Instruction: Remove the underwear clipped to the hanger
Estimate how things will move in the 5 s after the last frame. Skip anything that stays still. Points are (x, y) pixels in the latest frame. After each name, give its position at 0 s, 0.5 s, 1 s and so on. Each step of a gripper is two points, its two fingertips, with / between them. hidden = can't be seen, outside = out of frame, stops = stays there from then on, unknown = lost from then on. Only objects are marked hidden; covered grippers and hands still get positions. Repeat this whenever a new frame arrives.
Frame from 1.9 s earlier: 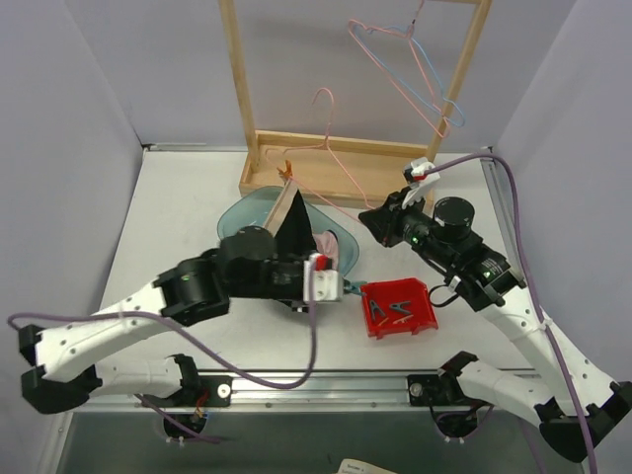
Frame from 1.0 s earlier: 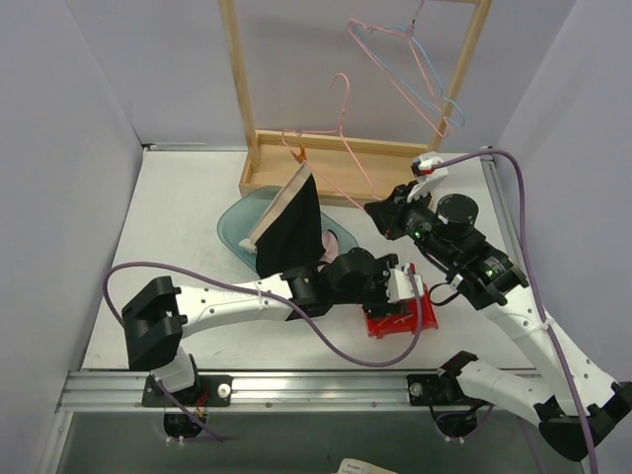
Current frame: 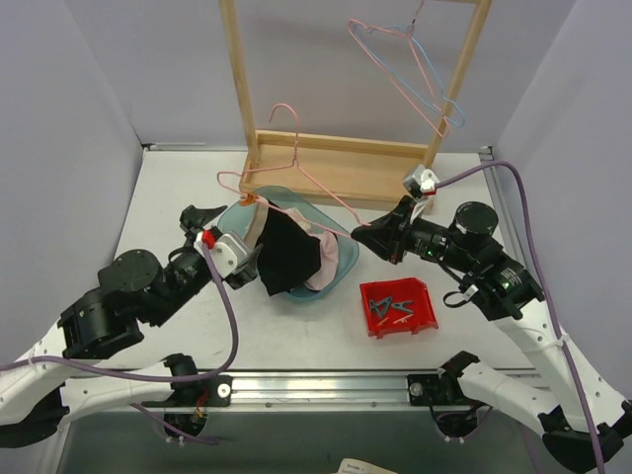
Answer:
pink wire hanger: (291, 185) (265, 227) (259, 238) (257, 244) (255, 248) (252, 250) (252, 251) (255, 246) stops
black underwear with beige waistband: (281, 248) (271, 267) (268, 277) (258, 292) (259, 297) stops
orange clothespin: (248, 199) (221, 254) (215, 269) (212, 279) (209, 282) (209, 286) (205, 285) (206, 280) stops
robot's left gripper: (230, 207)/(262, 243) (185, 235)/(212, 274) (208, 277)/(217, 321) (214, 265)/(221, 308) (214, 267)/(221, 311) (222, 281)/(224, 308) (219, 291)/(219, 291) (218, 259)/(227, 301) (202, 267)/(214, 310) (204, 271)/(215, 311) (203, 266)/(215, 303)
robot's right gripper: (353, 232)/(355, 230) (344, 262)/(345, 259) (338, 268)/(338, 265) (336, 273)/(336, 270) stops

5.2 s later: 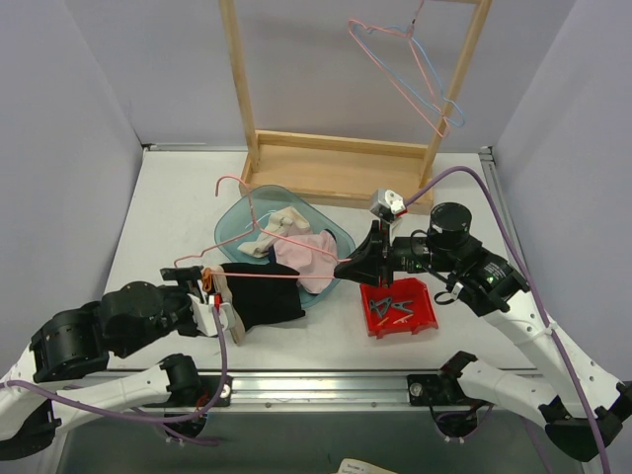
pink wire hanger: (256, 244) (253, 248) (258, 242) (281, 216) (324, 134) (363, 67) (388, 51) (374, 51) (382, 58) (384, 65) (388, 67)
orange clothespin: (206, 278) (206, 282) (207, 278) (240, 280) (272, 285) (293, 287) (293, 285) (294, 286) (294, 285) (297, 282) (328, 278)
robot's left gripper: (204, 267)/(215, 301) (208, 268)/(216, 296) (210, 280)/(210, 280) (239, 277)/(239, 277) (287, 290)/(288, 290) (296, 285)/(296, 285) (296, 284)/(296, 284) (298, 284)/(298, 285) (298, 284)/(298, 284) (291, 279)/(291, 280) (376, 283)/(376, 283)
robot's right gripper: (334, 272)/(335, 269) (334, 276)/(334, 273) (334, 276)/(334, 273) (334, 256)/(336, 254) (371, 203)/(374, 201) (389, 116)/(393, 116) (413, 104)/(415, 104) (405, 103)/(407, 104) (404, 109)/(406, 110) (388, 138)/(415, 133) (421, 189)/(458, 193)

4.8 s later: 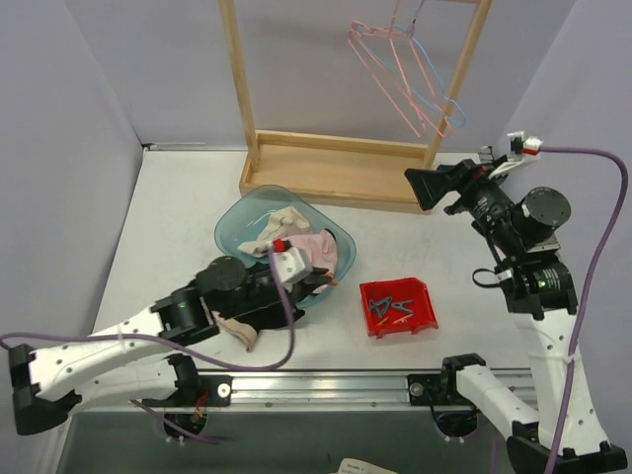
black underwear with beige waistband: (260, 305) (260, 305) (260, 305) (260, 305) (259, 306) (255, 302) (264, 275) (277, 236) (284, 200) (292, 216) (299, 230)
orange clothespin: (328, 278) hidden hidden (387, 315) stops
robot's left gripper: (332, 276)/(332, 276) (396, 278)/(396, 279) (376, 266)/(392, 294) (264, 268)/(296, 274) (240, 279)/(274, 279) (263, 272)/(263, 272) (258, 222)/(258, 222) (269, 189)/(269, 189) (283, 163)/(283, 163) (276, 220)/(303, 228) (259, 225)/(288, 234)
robot's right gripper: (408, 169)/(440, 165) (429, 197)/(467, 203) (427, 201)/(465, 207) (412, 210)/(448, 215) (405, 212)/(441, 216) (404, 211)/(440, 215) (404, 209)/(439, 213) (401, 207)/(436, 211) stops

